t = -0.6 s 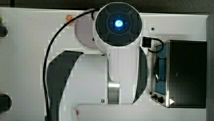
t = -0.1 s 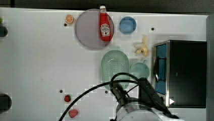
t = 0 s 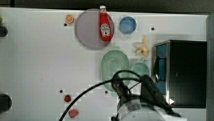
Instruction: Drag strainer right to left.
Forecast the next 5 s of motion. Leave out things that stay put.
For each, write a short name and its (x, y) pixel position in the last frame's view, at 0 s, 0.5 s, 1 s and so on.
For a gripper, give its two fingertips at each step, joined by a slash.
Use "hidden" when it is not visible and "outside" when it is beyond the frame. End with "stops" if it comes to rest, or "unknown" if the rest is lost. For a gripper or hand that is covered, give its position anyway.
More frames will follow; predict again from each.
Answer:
green oval strainer: (115, 71) (115, 71) (115, 71) (115, 71) (112, 71) (102, 71) (90, 71) (79, 70) (69, 69) (57, 70) (47, 70)
gripper: (134, 104)/(119, 82) (118, 79)/(111, 63) (112, 87)/(110, 74) (108, 79)/(106, 65) (105, 81)/(104, 68) (92, 81)/(90, 68) (83, 80)/(82, 67) (72, 79)/(73, 65) (59, 76)/(59, 63) (47, 78)/(48, 65) (40, 78)/(42, 64)

